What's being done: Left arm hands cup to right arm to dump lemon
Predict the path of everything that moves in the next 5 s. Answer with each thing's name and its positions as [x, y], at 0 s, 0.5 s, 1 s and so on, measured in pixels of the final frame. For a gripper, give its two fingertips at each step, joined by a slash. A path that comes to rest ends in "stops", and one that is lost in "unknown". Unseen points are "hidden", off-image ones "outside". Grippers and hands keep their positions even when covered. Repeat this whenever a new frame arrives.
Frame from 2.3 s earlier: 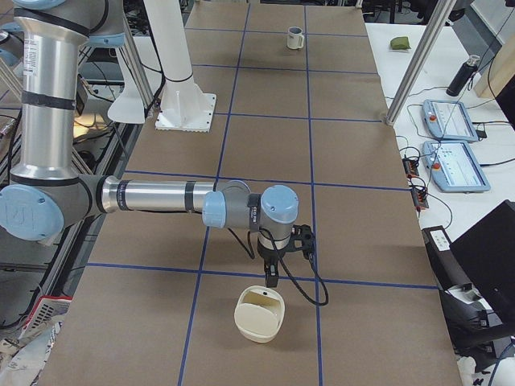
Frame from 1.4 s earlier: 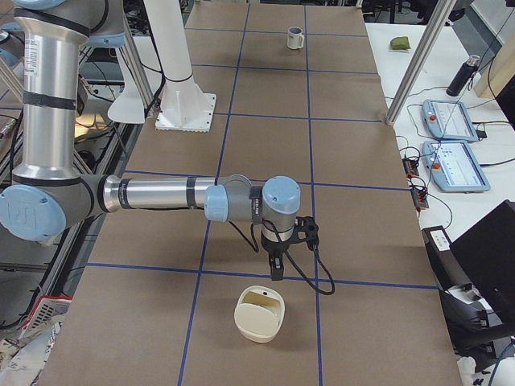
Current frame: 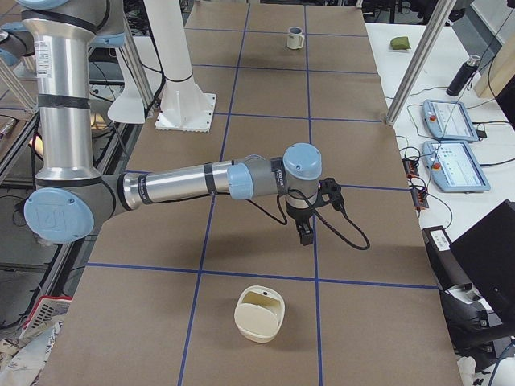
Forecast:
white cup with handle: [295, 38] [295, 38] [295, 38] [295, 38] [297, 38] [308, 37] [318, 36] [327, 37] [325, 50] [323, 60] [318, 65]
robot's left gripper: outside [301, 8]/[298, 14] [297, 18]/[295, 25] [296, 26]/[294, 32] [295, 31]/[295, 32] [296, 31]/[296, 31] [309, 30]/[309, 30] [325, 28]/[325, 28] [325, 40]/[326, 40] [314, 55]/[315, 55] [311, 58]/[312, 58]
robot's right gripper: [295, 215]/[304, 241] [300, 194]/[311, 216] [301, 178]/[311, 199] [301, 177]/[311, 198] [301, 177]/[311, 198] [304, 171]/[316, 191] [314, 144]/[328, 162] [320, 124]/[335, 138] [318, 97]/[333, 106] [307, 84]/[320, 90] [300, 81]/[312, 86]

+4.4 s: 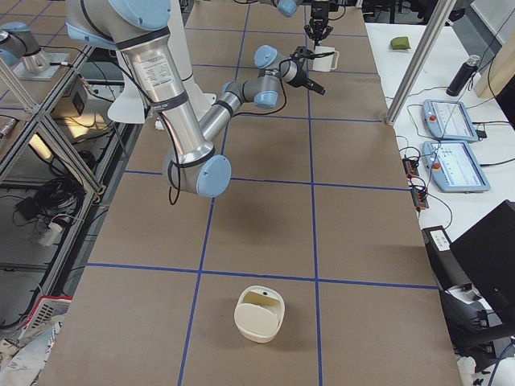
white cup with handle: [324, 59] [319, 64] [314, 68] [310, 72] [307, 73] [305, 75] [303, 75] [302, 75] [302, 75] [301, 75] [305, 81]
robot's left gripper: [317, 52]/[317, 52] [311, 57]/[312, 57] [308, 61]/[308, 61] [302, 65]/[302, 65] [299, 65]/[299, 65] [297, 66]/[297, 66] [295, 67]/[296, 67] [295, 67]/[296, 67] [294, 65]/[295, 66] [293, 65]/[295, 66] [293, 57]/[308, 59]
robot's right gripper: [309, 86]/[323, 93] [301, 81]/[314, 86] [296, 79]/[308, 83] stops

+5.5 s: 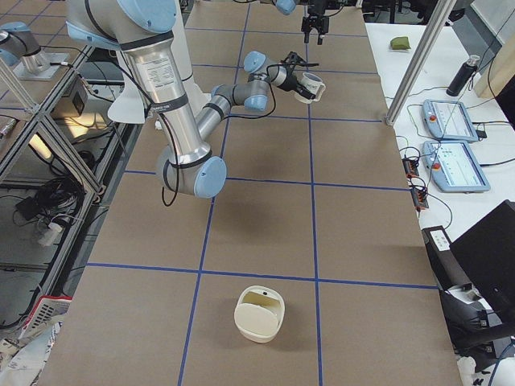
white cup with handle: [310, 88] [315, 107] [319, 128] [304, 154] [289, 184] [276, 214] [259, 236] [256, 244] [259, 248] [262, 253] [266, 257]
yellow-green lemon: hidden hidden hidden hidden hidden [267, 218] hidden hidden hidden hidden [263, 275]
robot's left gripper: [308, 45]/[320, 46] [315, 38]/[319, 42] [319, 21]/[314, 28] [319, 13]/[312, 20] stops
robot's right gripper: [305, 89]/[315, 98] [317, 106]/[326, 117] [313, 125]/[322, 139] [297, 152]/[306, 168] [285, 181]/[290, 202] [274, 202]/[275, 227] [260, 218]/[258, 242] [261, 227]/[256, 246] [269, 236]/[262, 250] [275, 244]/[268, 252] [277, 251]/[270, 251]

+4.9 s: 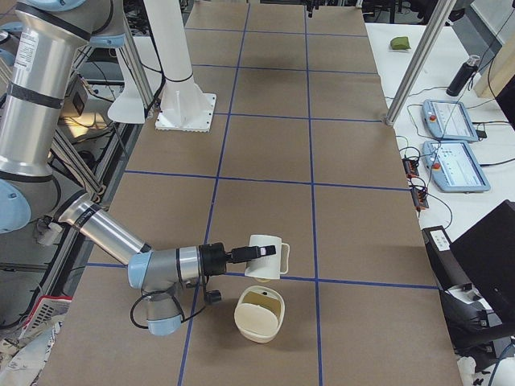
white cup with handle: [266, 257] [266, 258] [266, 259] [265, 254] [263, 244] [261, 234] [280, 217] [304, 198] [326, 179] [330, 158] [334, 137]
yellow-green lemon: [263, 275] hidden hidden hidden hidden [257, 308] stops
robot's left gripper: [317, 12]/[311, 19] [317, 12]/[311, 19] [317, 12]/[311, 19] [317, 12]/[310, 19] [316, 12]/[310, 19] [315, 12]/[309, 19] [315, 12]/[309, 19] [314, 12]/[308, 19] [315, 12]/[309, 19] [318, 13]/[314, 20] [323, 18]/[323, 22]
robot's right gripper: [277, 250]/[270, 252] [277, 256]/[271, 249] [275, 265]/[271, 250] [275, 240]/[269, 237] [267, 216]/[260, 230] [261, 214]/[258, 237] [262, 212]/[264, 238] [279, 202]/[283, 226] [316, 169]/[320, 192] [332, 145]/[336, 165] [333, 127]/[339, 144]

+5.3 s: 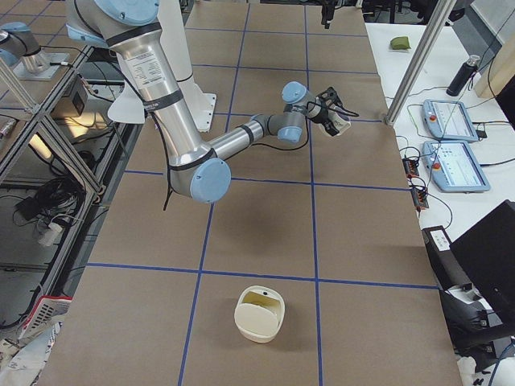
white cup with handle: [336, 123] [328, 109] [320, 96] [315, 91] [310, 87] stops
robot's left gripper: [324, 27]/[327, 31] [319, 40]/[326, 44] [317, 50]/[325, 55] [312, 61]/[320, 65] [308, 66]/[316, 71] [306, 73]/[311, 76] [306, 76]/[308, 78] [307, 78]/[307, 78] stops
robot's right gripper: [330, 119]/[338, 133] [325, 113]/[335, 118] [315, 100]/[324, 103] [309, 92]/[317, 96] [307, 89]/[315, 93] [307, 88]/[315, 92] [307, 88]/[315, 91] [306, 88]/[315, 92] [305, 88]/[314, 92] [298, 86]/[307, 90] [294, 78]/[303, 83]

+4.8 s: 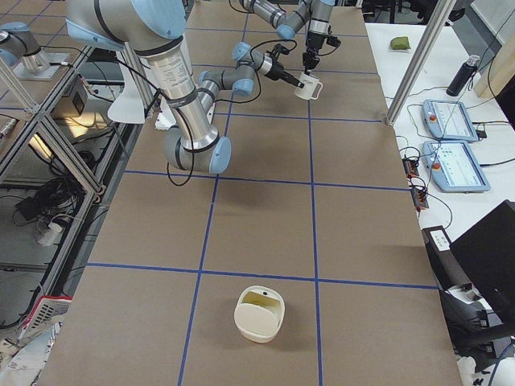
white cup with handle: [307, 87] [312, 86] [317, 85] [325, 78] [317, 60] [306, 41] [298, 37] [295, 37] stops
robot's left gripper: [306, 79]/[307, 79] [308, 81]/[309, 81] [313, 79]/[313, 80] [320, 70]/[320, 70] [318, 54]/[318, 55] [307, 33]/[307, 34] [299, 28]/[299, 28] [297, 30]/[297, 30] [295, 34]/[295, 34] [297, 27]/[294, 33] [299, 2]/[295, 9]
robot's right gripper: [294, 81]/[303, 86] [294, 73]/[303, 79] [308, 79]/[318, 88] [321, 97]/[330, 109] [325, 126]/[331, 141] [324, 165]/[333, 184] [317, 190]/[328, 211] [313, 197]/[324, 218] [313, 197]/[324, 218] [312, 198]/[323, 219] [310, 202]/[320, 224]

